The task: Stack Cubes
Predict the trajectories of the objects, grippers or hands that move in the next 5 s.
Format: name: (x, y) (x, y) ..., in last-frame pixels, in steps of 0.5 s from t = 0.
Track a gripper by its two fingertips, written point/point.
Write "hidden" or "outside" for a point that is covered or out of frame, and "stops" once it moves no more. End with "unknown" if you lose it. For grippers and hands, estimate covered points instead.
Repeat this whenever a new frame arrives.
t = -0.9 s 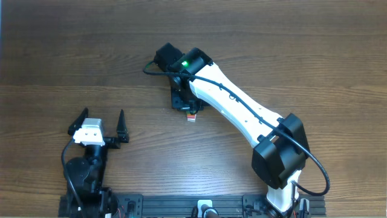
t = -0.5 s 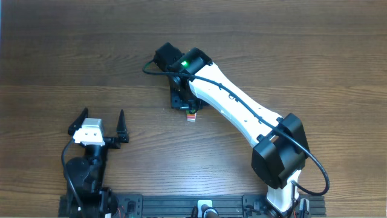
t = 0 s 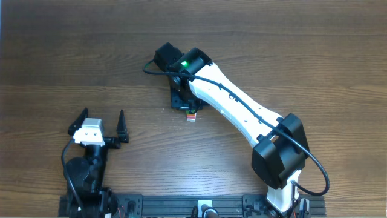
robot's right gripper: (188, 106)/(192, 106) (188, 106)/(192, 106) (187, 106)/(192, 105) (187, 107)/(193, 106) (173, 105)/(203, 103) (186, 90)/(218, 86) (258, 76)/(297, 77) (283, 95)/(319, 101) (272, 109)/(307, 110) (267, 111)/(300, 111) (265, 111)/(297, 111)

